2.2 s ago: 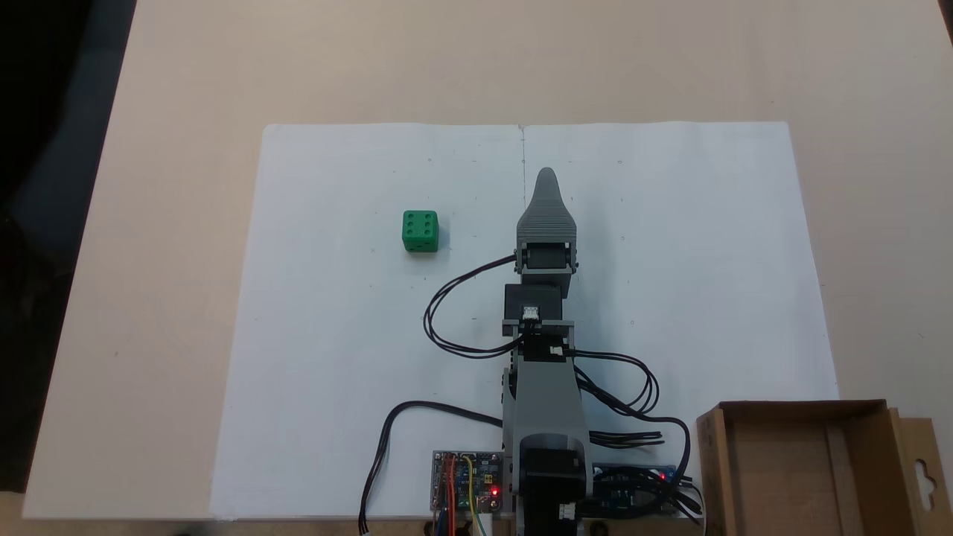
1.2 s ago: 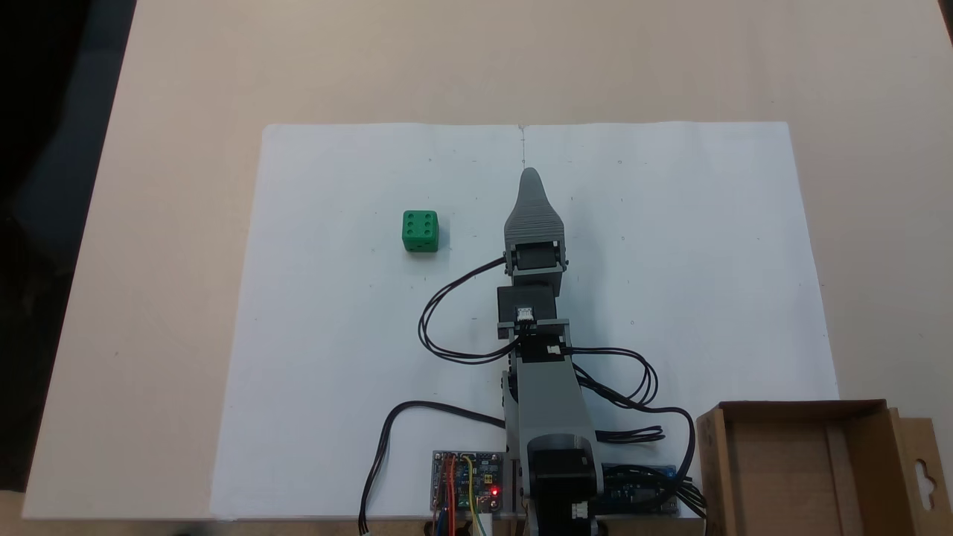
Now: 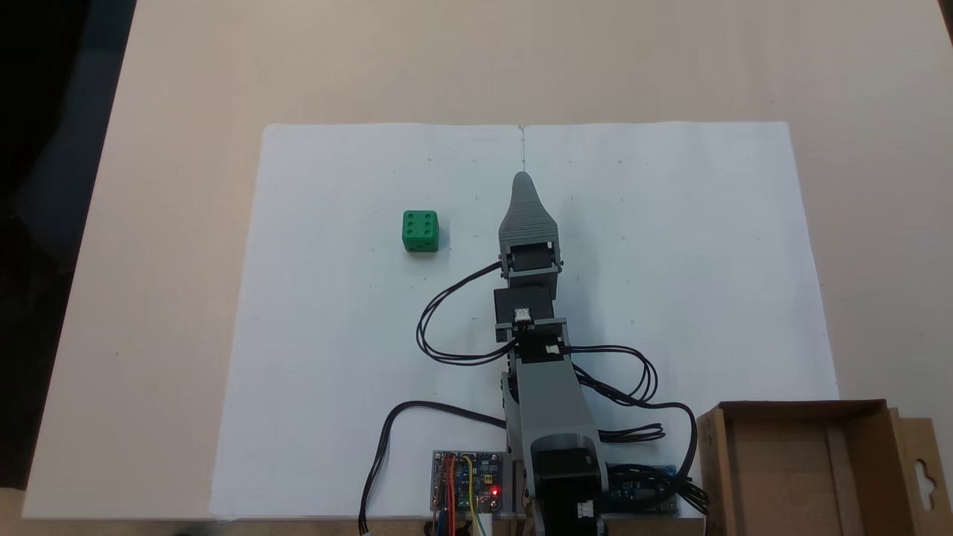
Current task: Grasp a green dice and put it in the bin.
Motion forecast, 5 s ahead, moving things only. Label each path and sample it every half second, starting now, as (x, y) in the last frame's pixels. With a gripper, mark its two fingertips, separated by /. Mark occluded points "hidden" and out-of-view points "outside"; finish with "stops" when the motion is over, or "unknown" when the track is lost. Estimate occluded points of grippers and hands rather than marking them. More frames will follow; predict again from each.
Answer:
gripper: (523, 173)/(519, 199) (515, 141)/(513, 179) (515, 86)/(505, 138) (471, 157)/(462, 206) (453, 160)/(444, 205) (432, 148)/(423, 191) (410, 167)/(404, 210) (408, 172)/(402, 214) (410, 184)/(404, 224) (410, 193)/(405, 231) (422, 199)/(415, 237)

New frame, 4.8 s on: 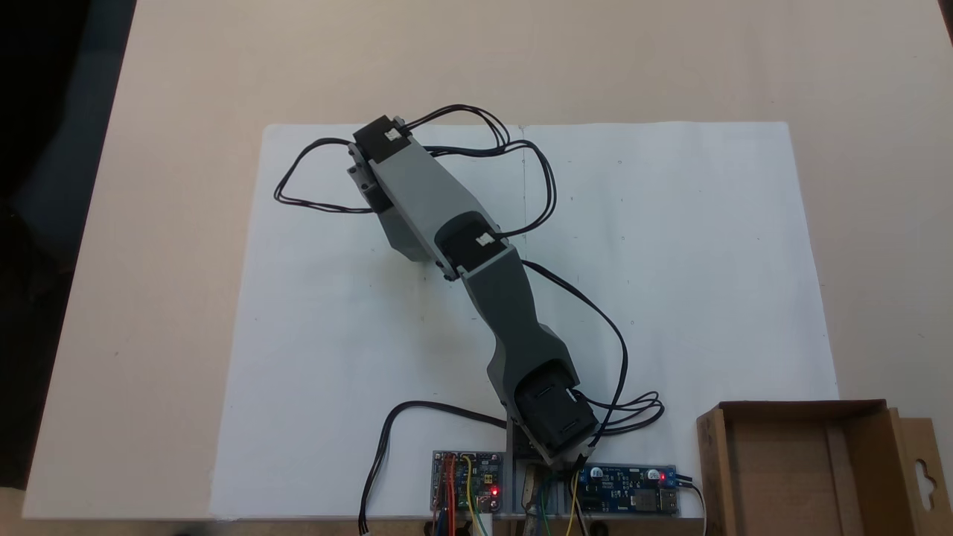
gripper: (413, 196)/(407, 234) (430, 207)/(423, 244) (421, 203)/(414, 241) (411, 202)/(406, 240) (404, 212)/(401, 240) (405, 208)/(401, 236) (412, 208)/(408, 236) (414, 207)/(409, 236) (416, 210)/(413, 232) (534, 133)/(518, 154) (689, 168)/(665, 186)

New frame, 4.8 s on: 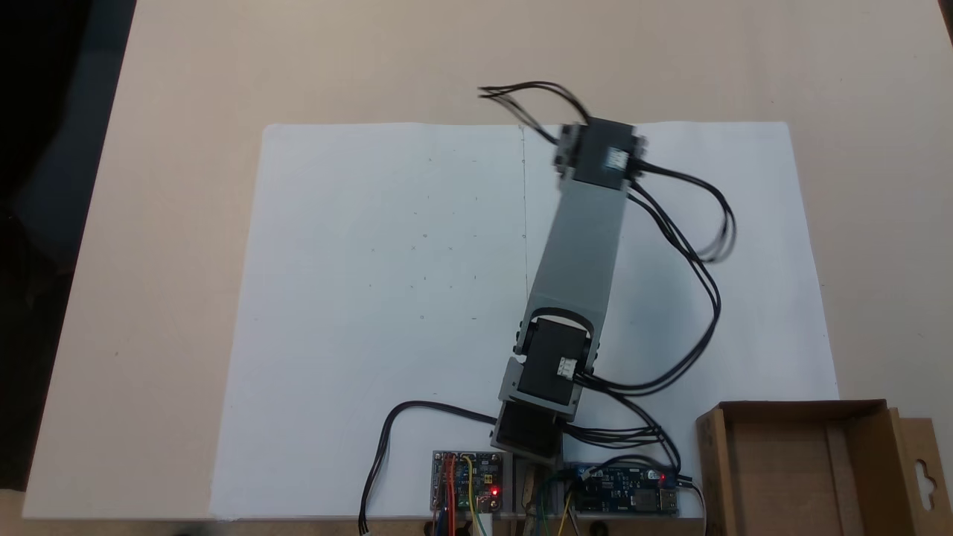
green dice: hidden hidden (812, 426) hidden hidden (783, 444) stops
gripper: (622, 144)/(601, 164) (776, 223)/(746, 238) (877, 386)/(838, 391) (875, 460)/(838, 463) (912, 479)/(840, 482) outside/(891, 446) (900, 191)/(837, 231) (637, 119)/(613, 169) (540, 191)/(532, 237) (540, 194)/(531, 234) (552, 190)/(540, 226)

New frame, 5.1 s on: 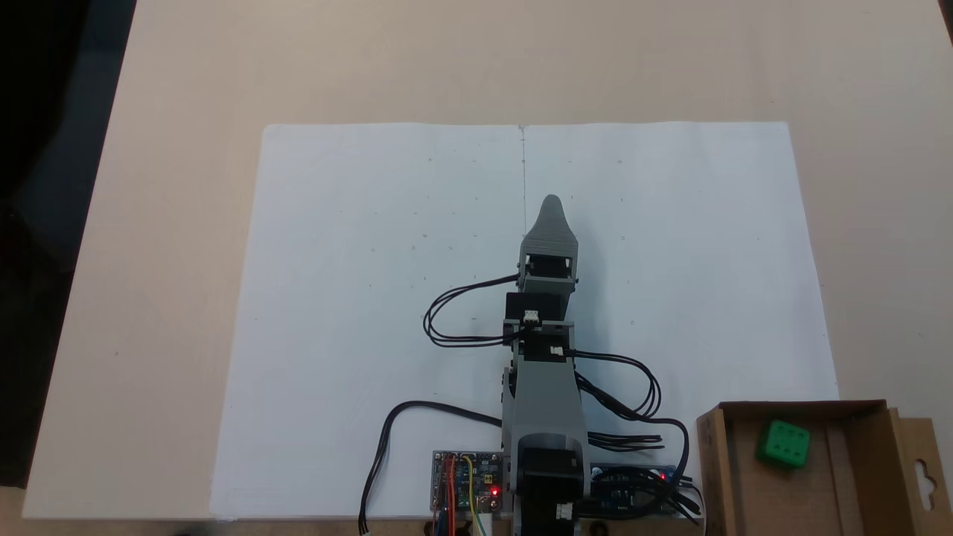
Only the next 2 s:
gripper: (552, 190)/(541, 225) (563, 178)/(549, 211) (563, 176)/(550, 205) (560, 174)/(547, 202) (554, 170)/(542, 194)

